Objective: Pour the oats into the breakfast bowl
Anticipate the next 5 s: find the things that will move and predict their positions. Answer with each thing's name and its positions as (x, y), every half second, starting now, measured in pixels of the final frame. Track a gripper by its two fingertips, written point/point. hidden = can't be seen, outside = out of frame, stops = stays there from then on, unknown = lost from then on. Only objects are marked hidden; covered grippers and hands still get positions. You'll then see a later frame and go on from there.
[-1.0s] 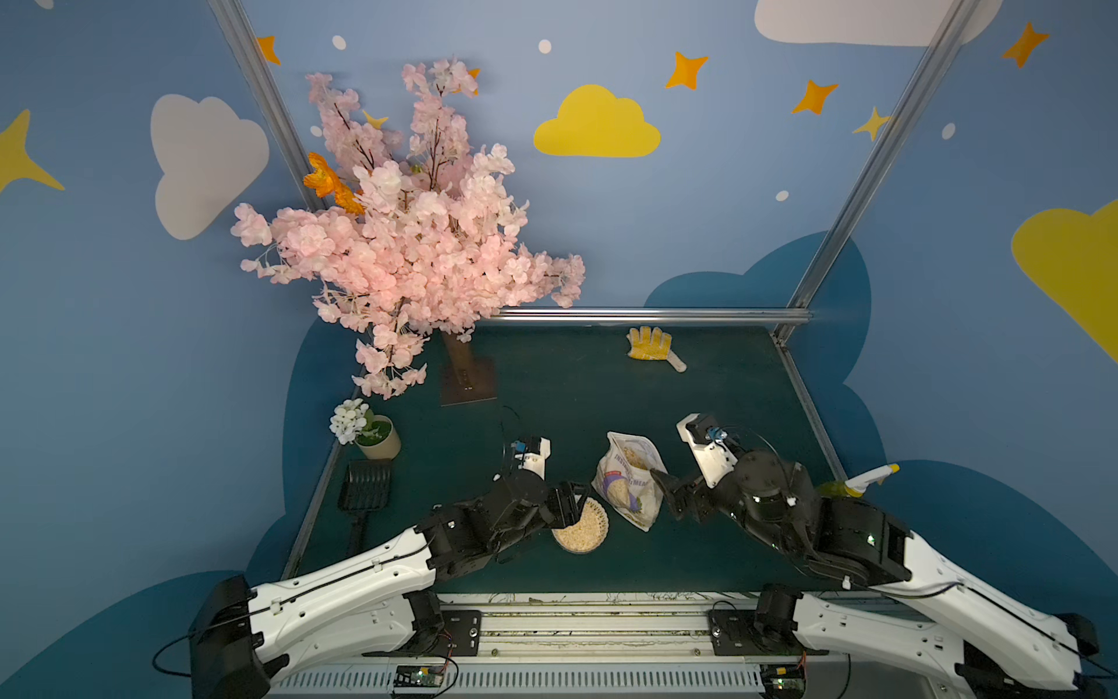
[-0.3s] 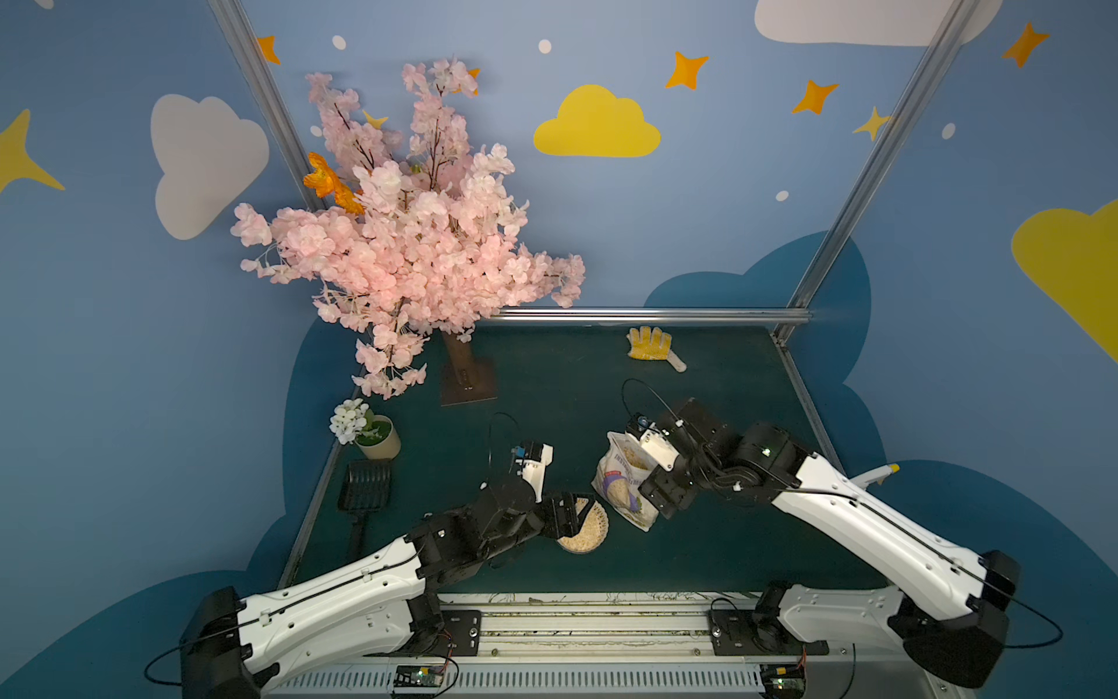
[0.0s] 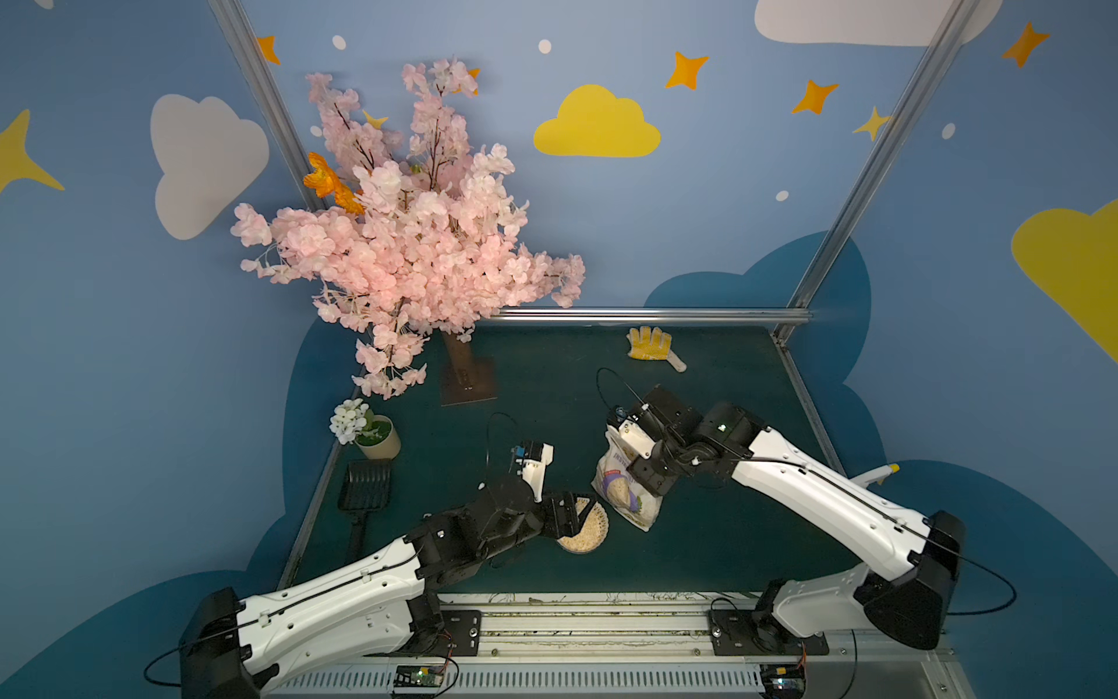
white and purple oats bag: (627, 479) (636, 479) (650, 486) stops
robot's right gripper: (635, 478)/(653, 456) (650, 463)/(650, 463) (657, 477)/(673, 466) (674, 484)/(688, 474) (678, 481)/(678, 481) (660, 484)/(671, 478) (662, 474)/(662, 474) (650, 463)/(655, 461) (645, 458)/(658, 453) (644, 448)/(644, 447) (636, 440)/(639, 439)

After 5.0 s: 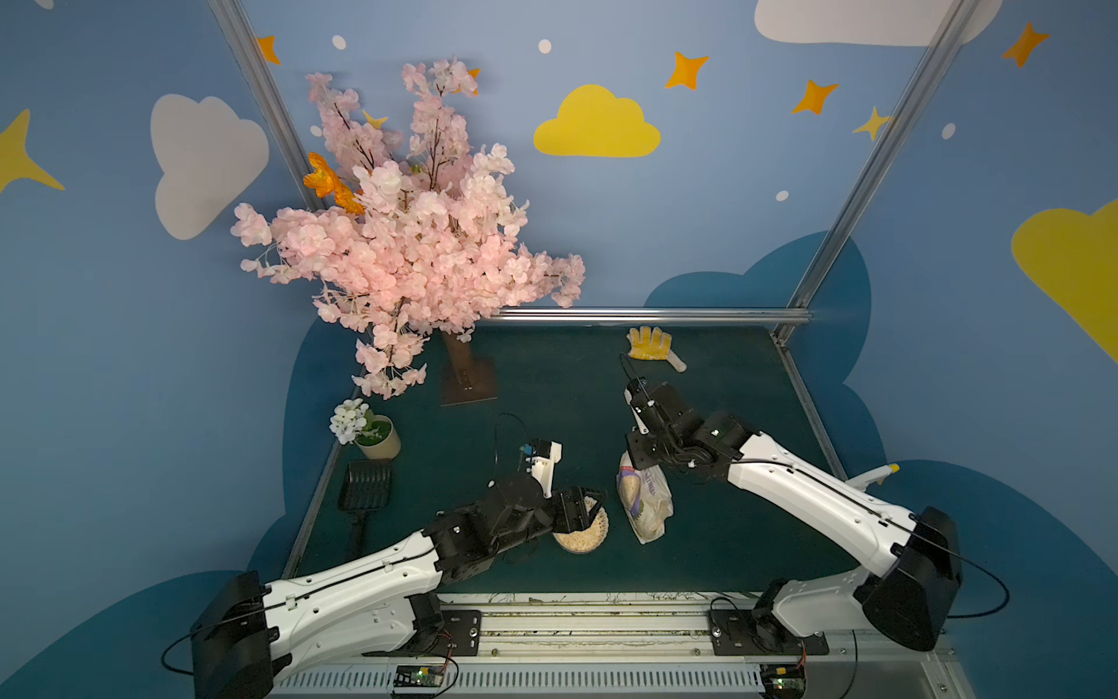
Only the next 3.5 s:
robot's left gripper: (578, 497)/(606, 494) (577, 498)/(605, 494) (575, 497)/(603, 494) (555, 482)/(593, 493) (464, 444)/(511, 444) (428, 443)/(472, 436) (438, 434)/(479, 432) (446, 417)/(486, 418)
robot's right gripper: (637, 440)/(637, 440) (628, 434)/(644, 428) (630, 433)/(630, 433) (638, 433)/(681, 421) (705, 426)/(755, 429) (738, 431)/(783, 439) (727, 425)/(771, 430) (720, 431)/(761, 434)

